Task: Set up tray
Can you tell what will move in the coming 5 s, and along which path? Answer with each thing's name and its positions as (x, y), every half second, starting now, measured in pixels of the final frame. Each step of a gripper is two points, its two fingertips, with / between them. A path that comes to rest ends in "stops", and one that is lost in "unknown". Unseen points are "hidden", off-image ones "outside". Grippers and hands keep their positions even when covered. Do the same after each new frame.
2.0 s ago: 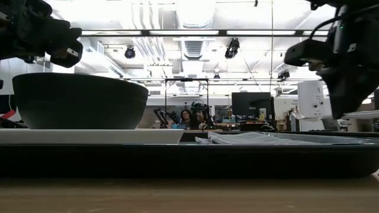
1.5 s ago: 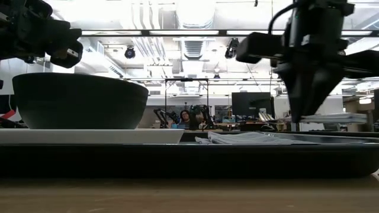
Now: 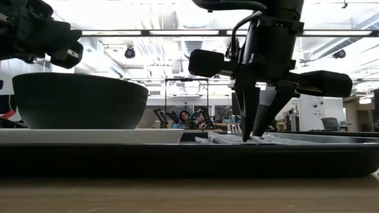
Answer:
robot's right gripper: (249, 139)/(251, 139) (247, 140)/(251, 141) (247, 141)/(254, 142) (243, 139)/(258, 141) (253, 127)/(265, 128) (263, 93)/(275, 93) (283, 95)/(297, 92) (302, 118)/(316, 117) (308, 137)/(320, 136) (312, 147)/(324, 146) (318, 147)/(320, 147)

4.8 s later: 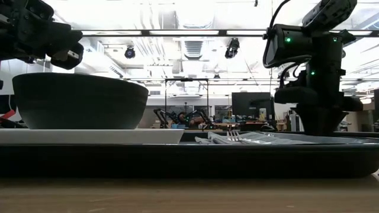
spoon with teal handle: hidden hidden hidden (285, 118) (254, 127) (223, 136) (226, 137) (230, 137) stops
robot's right gripper: (314, 147)/(321, 147) (317, 147)/(319, 147) (294, 123)/(297, 123) (286, 121)/(289, 121) (241, 130)/(245, 131) (214, 139)/(219, 140) (224, 142)/(230, 143) (220, 141)/(234, 144) (221, 137)/(242, 140) (237, 122)/(257, 123) (248, 103)/(266, 103)

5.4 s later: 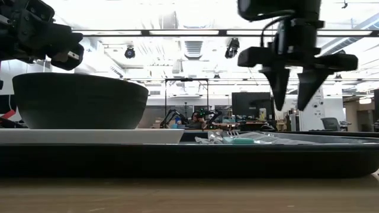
robot's right gripper: (280, 109)/(298, 110) (320, 116)/(337, 116) (337, 122)/(355, 122) (336, 120)/(351, 121) (345, 132)/(361, 131) (348, 137)/(365, 135) (342, 137)/(359, 137) (339, 137)/(357, 137) (349, 144)/(368, 144) (349, 145)/(367, 145) (354, 145)/(355, 145)

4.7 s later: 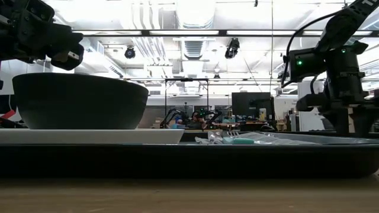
knife with clear handle: hidden hidden (326, 125) (318, 119) (312, 114) (312, 112) (313, 110) (301, 111) (289, 117) (283, 125) (278, 134)
robot's right gripper: (350, 145)/(363, 145) (354, 145)/(355, 145) (326, 131)/(326, 131) (310, 119)/(311, 119) (307, 114)/(307, 114) (304, 111)/(304, 112) (308, 110)/(308, 110) (302, 118)/(302, 118) (277, 114)/(277, 114) (275, 115)/(276, 115) (279, 137)/(280, 137)

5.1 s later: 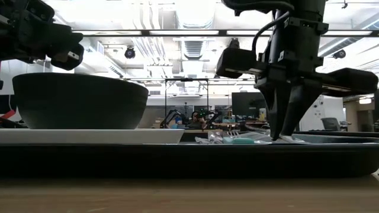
robot's right gripper: (279, 139)/(279, 139) (282, 151)/(282, 151) (278, 151)/(287, 152) (260, 140)/(279, 143) (235, 112)/(251, 113) (206, 83)/(220, 87) (178, 69)/(189, 72) (165, 63)/(173, 64) (168, 58)/(173, 61) (216, 71)/(216, 74) (260, 52)/(255, 57)

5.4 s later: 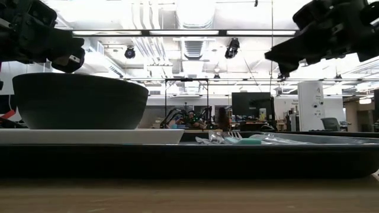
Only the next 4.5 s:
robot's right gripper: (269, 52)/(263, 57) (281, 44)/(275, 49) (295, 49)/(289, 53) (306, 50)/(299, 54) (297, 61)/(293, 63) (297, 64)/(292, 66) stops

